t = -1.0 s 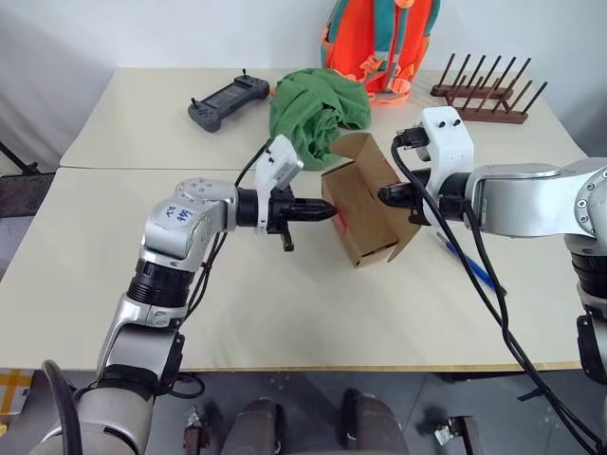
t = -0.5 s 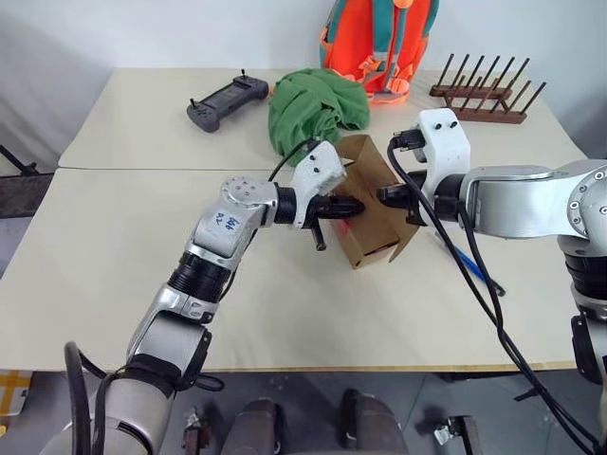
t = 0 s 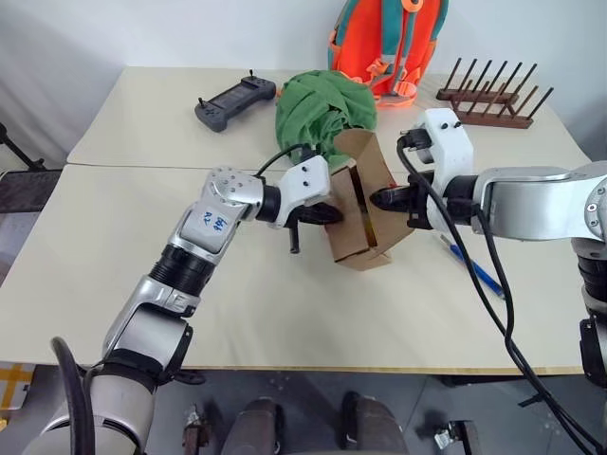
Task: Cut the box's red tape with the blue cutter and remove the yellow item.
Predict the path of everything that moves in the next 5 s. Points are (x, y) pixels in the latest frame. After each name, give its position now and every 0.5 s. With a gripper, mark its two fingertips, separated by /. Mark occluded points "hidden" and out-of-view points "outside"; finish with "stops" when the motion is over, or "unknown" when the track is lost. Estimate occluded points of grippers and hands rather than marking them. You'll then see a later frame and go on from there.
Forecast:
brown cardboard box: (366, 204) (389, 212) (384, 217) (383, 222) (386, 220) (382, 245) (381, 251) (390, 244) stops
left gripper: (344, 218)/(341, 214) (335, 227)/(333, 223) (351, 193)/(348, 189) (373, 228)/(370, 224) (358, 235)/(356, 231) (333, 262)/(331, 258) (331, 262)/(329, 258) (319, 254)/(312, 225) (326, 253)/(319, 218) (346, 261)/(345, 231) (362, 264)/(365, 242)
right gripper: (370, 199)/(372, 196) (406, 203)/(408, 200) (396, 213)/(398, 210) (392, 215)/(394, 212) (403, 210)/(405, 207) (419, 247)/(421, 244) (413, 260)/(415, 257) (426, 245)/(460, 228) (439, 240)/(479, 216) (448, 240)/(491, 208) (456, 238)/(503, 200)

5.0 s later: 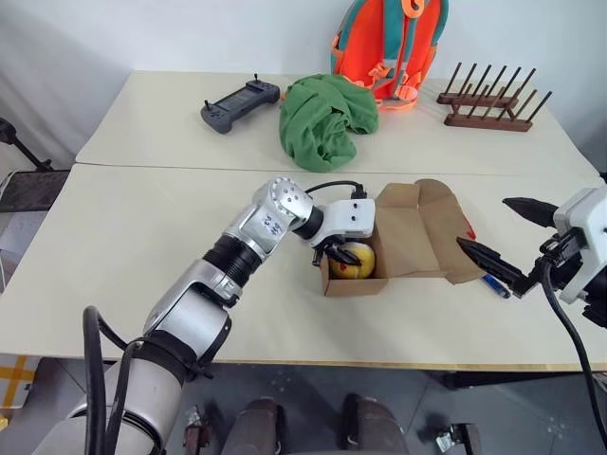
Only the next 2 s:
yellow and white plush toy: (353, 258) (312, 219) (271, 180) (211, 195) (223, 178)
left gripper: (362, 264)/(365, 242) (321, 220)/(319, 204) (280, 177)/(273, 166) (226, 195)/(209, 178) (215, 215)/(189, 186)
right gripper: (456, 238)/(503, 200) (451, 241)/(491, 198) (446, 244)/(480, 196) (429, 235)/(456, 189) (435, 244)/(457, 200)

